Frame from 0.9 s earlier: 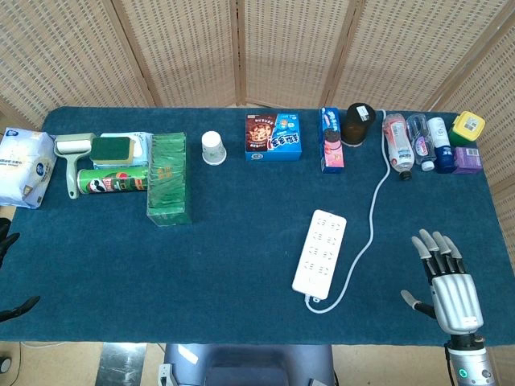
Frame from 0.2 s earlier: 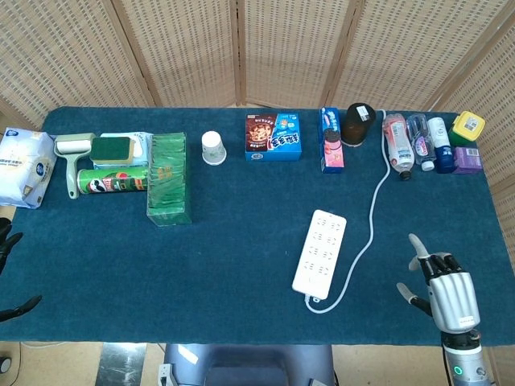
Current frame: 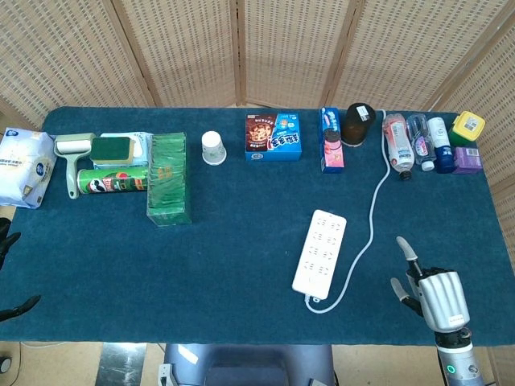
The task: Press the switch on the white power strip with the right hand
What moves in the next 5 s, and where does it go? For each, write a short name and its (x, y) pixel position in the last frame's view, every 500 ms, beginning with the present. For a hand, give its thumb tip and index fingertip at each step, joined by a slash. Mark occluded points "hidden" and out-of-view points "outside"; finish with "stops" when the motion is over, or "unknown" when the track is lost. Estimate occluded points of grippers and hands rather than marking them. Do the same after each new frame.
right robot hand: (393, 280)/(398, 238) (392, 281)/(377, 266) (351, 290)/(336, 277) (327, 292)/(311, 278) (321, 289)/(307, 275) (326, 291)/(311, 277) (330, 293)/(315, 278) (327, 293)/(312, 279) (326, 294)/(311, 279) (327, 293)/(311, 278) (336, 286)/(321, 269)

